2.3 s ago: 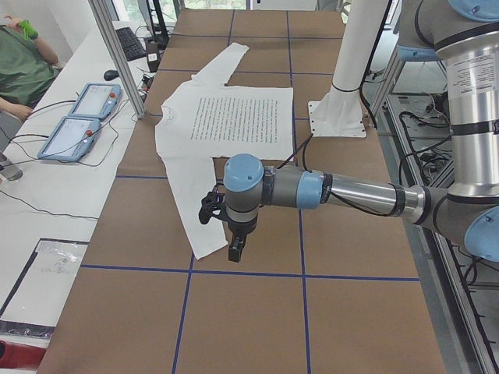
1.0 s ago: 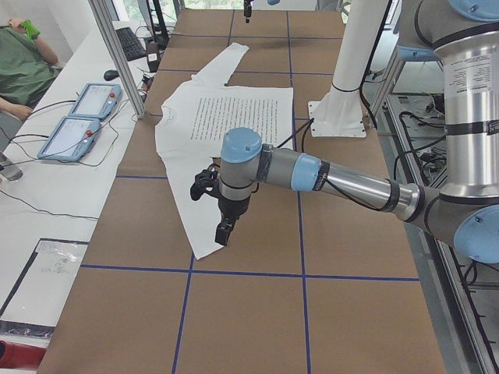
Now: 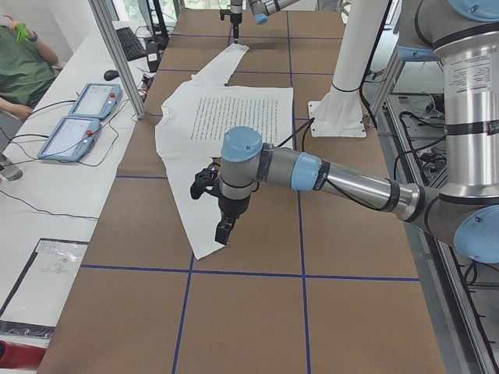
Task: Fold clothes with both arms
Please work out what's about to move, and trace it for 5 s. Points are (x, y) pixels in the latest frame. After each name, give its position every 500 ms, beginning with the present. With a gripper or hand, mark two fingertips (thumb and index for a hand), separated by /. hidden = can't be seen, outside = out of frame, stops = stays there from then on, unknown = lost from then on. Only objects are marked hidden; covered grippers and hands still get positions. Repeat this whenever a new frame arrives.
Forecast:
green-handled tool: (22, 31) (28, 21) (20, 14) (11, 6) (19, 9) (27, 11) (42, 19) (67, 43) (64, 46) (65, 40) (68, 31)
hand on the left: (33, 111)/(29, 119) (33, 111)/(29, 119) (35, 101)/(33, 108) (37, 89)/(38, 96) (33, 95)/(34, 102) (29, 101)/(29, 108) (24, 106)/(24, 113) (18, 107)/(18, 114) (17, 107)/(17, 114) (14, 110)/(15, 117) (12, 114)/(13, 120)
hand on the right: (11, 26)/(5, 16) (17, 19)/(11, 14) (16, 18)/(12, 13) (16, 17)/(13, 12) (23, 19)/(21, 15) (30, 21)/(29, 17) (41, 26)/(41, 22) (59, 37)/(63, 34) (55, 37)/(60, 35) (51, 33)/(57, 30) (47, 26)/(55, 23)
robot's right gripper: (236, 44)/(235, 38) (237, 48)/(236, 42) (236, 48)/(236, 44) (234, 45)/(234, 45) (229, 38)/(229, 38) (222, 30)/(222, 30) (215, 37)/(215, 37) (202, 49)/(202, 49) (193, 77)/(194, 76) (196, 97)/(196, 97) (197, 105)/(197, 104)

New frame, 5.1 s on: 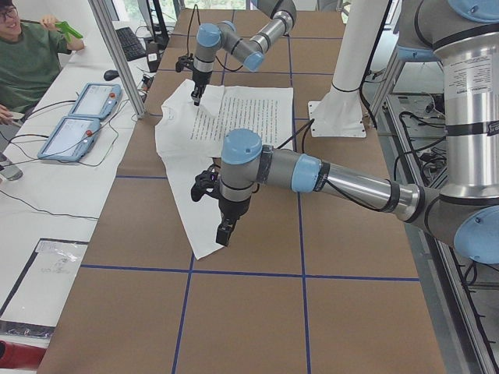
green-handled tool: (68, 30) (59, 30) (48, 31) (46, 31) (45, 30) (44, 29) (43, 27) (41, 26) (37, 25) (33, 25) (33, 25)
hand on the left: (12, 115)/(12, 121) (10, 125)/(10, 131) (14, 126)/(15, 132) (16, 126)/(16, 132) (17, 126)/(16, 132) (16, 125)/(15, 132) (14, 125)/(13, 132) stops
hand on the right: (47, 26)/(55, 23) (38, 27)/(45, 24) (28, 29)/(34, 27) (25, 29)/(31, 27) (24, 28)/(30, 27) (23, 28)/(29, 27) (22, 29)/(29, 27) stops
robot's left gripper: (224, 244)/(235, 220) (224, 243)/(236, 219) (204, 229)/(219, 207) (179, 227)/(197, 206) (188, 225)/(205, 205) (201, 232)/(213, 211) (214, 249)/(224, 227) (223, 248)/(232, 228) (224, 246)/(232, 229) (224, 245)/(230, 231) (224, 246)/(230, 234)
robot's right gripper: (197, 105)/(197, 105) (194, 109)/(198, 103) (192, 105)/(198, 94) (190, 83)/(193, 72) (193, 65)/(193, 55) (205, 39)/(202, 30) (226, 18)/(221, 11) (232, 16)/(227, 9) stops

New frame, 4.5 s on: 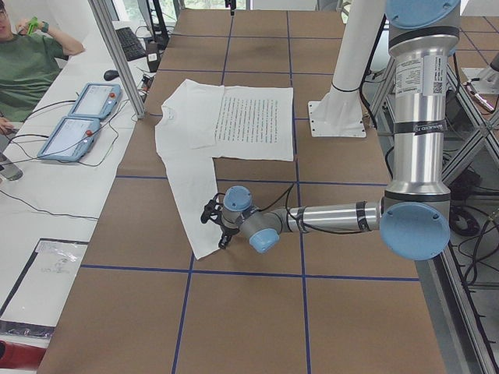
white long-sleeved printed shirt: (214, 142) (214, 142) (215, 141) (216, 138) (216, 134) (219, 131) (221, 127) (224, 123) stops
robot's left gripper: (224, 245)/(230, 232) (224, 246)/(230, 234) (227, 241)/(227, 240) (222, 230)/(222, 230) (195, 186)/(195, 186) (183, 121)/(183, 121) (202, 84)/(202, 83) (219, 79)/(219, 79) (230, 81)/(230, 81) (238, 89)/(240, 80) (232, 99)/(236, 83)
robot's right gripper: (232, 16)/(227, 9) (232, 16)/(227, 9) (232, 16)/(227, 8) (232, 16)/(227, 8) (232, 16)/(228, 8) (233, 16)/(228, 9) (232, 15)/(228, 8) (233, 14)/(228, 7) (233, 13)/(228, 6) (232, 14)/(227, 6) (226, 24)/(223, 17)

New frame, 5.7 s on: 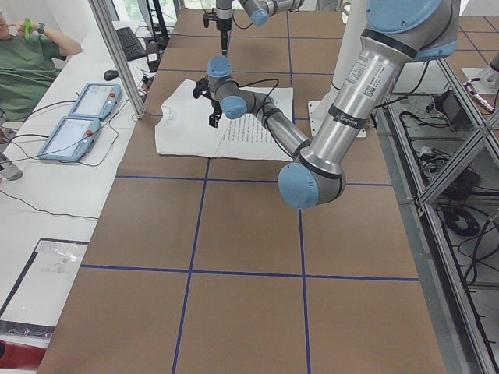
robot's left gripper: (217, 126)/(226, 111) (212, 138)/(223, 123) (212, 139)/(223, 124) (212, 140)/(223, 124) (212, 140)/(223, 124) (212, 139)/(223, 124) (212, 139)/(223, 124) (213, 138)/(224, 123) (213, 137)/(224, 122) (213, 138)/(224, 122) (219, 138)/(227, 121)
robot's right gripper: (224, 54)/(223, 45) (221, 81)/(222, 70) (217, 104)/(219, 92) (218, 113)/(220, 102) (220, 115)/(222, 106) (221, 114)/(222, 108) (221, 113)/(222, 109) (221, 108)/(221, 108) (224, 96)/(224, 96) (225, 88)/(225, 88) (232, 88)/(231, 79)

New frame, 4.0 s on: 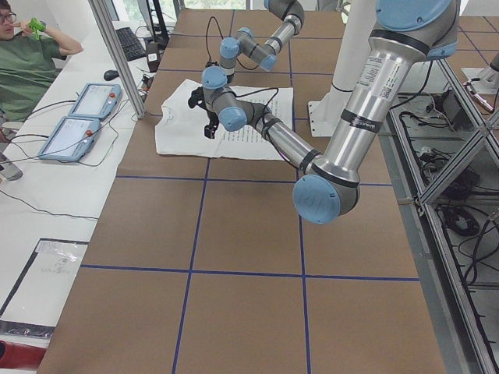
green-handled tool: (36, 27) (34, 26) (32, 25) (30, 24) (30, 23) (30, 22) (30, 20) (31, 18) (31, 15) (30, 9) (30, 4)
hand on the right: (21, 30)/(13, 25) (20, 30)/(13, 25) (19, 30)/(13, 26) (19, 30)/(14, 26) (19, 30)/(15, 25) (19, 29)/(17, 24) (20, 28)/(18, 23) (20, 27)/(18, 21) (20, 25)/(18, 19) (21, 22)/(18, 17) (25, 16)/(22, 11)
robot's left gripper: (213, 137)/(224, 122) (213, 138)/(224, 122) (218, 138)/(227, 121) (241, 136)/(246, 118) (269, 141)/(270, 123) (286, 154)/(285, 138) (288, 160)/(287, 147) (289, 161)/(288, 149) (289, 158)/(289, 153) (290, 150)/(290, 150) (293, 143)/(293, 142)
robot's right gripper: (223, 97)/(223, 97) (225, 89)/(225, 88) (230, 88)/(230, 80) (256, 78)/(256, 69) (275, 80)/(276, 73) (281, 83)/(281, 75) (281, 83)/(282, 75) (281, 83)/(282, 76) (282, 83)/(282, 76) (284, 84)/(285, 76) (290, 89)/(293, 82)

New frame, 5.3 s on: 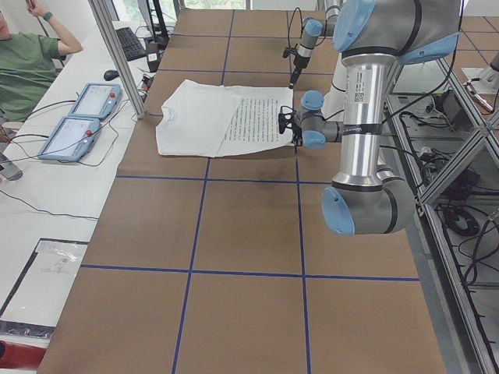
green-handled tool: (32, 2) hidden hidden hidden hidden hidden hidden (28, 4) (25, 6) (22, 9) (20, 10)
hand on the right: (30, 9)/(28, 4) (39, 7)/(39, 2) (48, 4)/(49, 1) (51, 2)/(53, 0) (40, 3)/(40, 0) (36, 5)/(35, 2) (31, 8)/(29, 4) (28, 11)/(25, 7) (27, 15)/(23, 10) (25, 19)/(21, 12) (24, 20)/(18, 12)
robot's left gripper: (293, 142)/(293, 142) (293, 142)/(293, 141) (293, 142)/(293, 141) (293, 142)/(293, 141) (299, 131)/(299, 131) (309, 104)/(309, 104) (281, 99)/(281, 98) (244, 108)/(244, 108) (222, 122)/(222, 121) (208, 138)/(208, 137) (205, 143)/(205, 143)
robot's right gripper: (290, 89)/(293, 84) (288, 90)/(291, 85) (286, 91)/(289, 87) (288, 89)/(288, 89) (297, 72)/(297, 72) (298, 48)/(298, 47) (276, 48)/(276, 48) (248, 45)/(248, 44) (225, 55)/(225, 54) (211, 69)/(211, 69) (209, 75)/(210, 75)

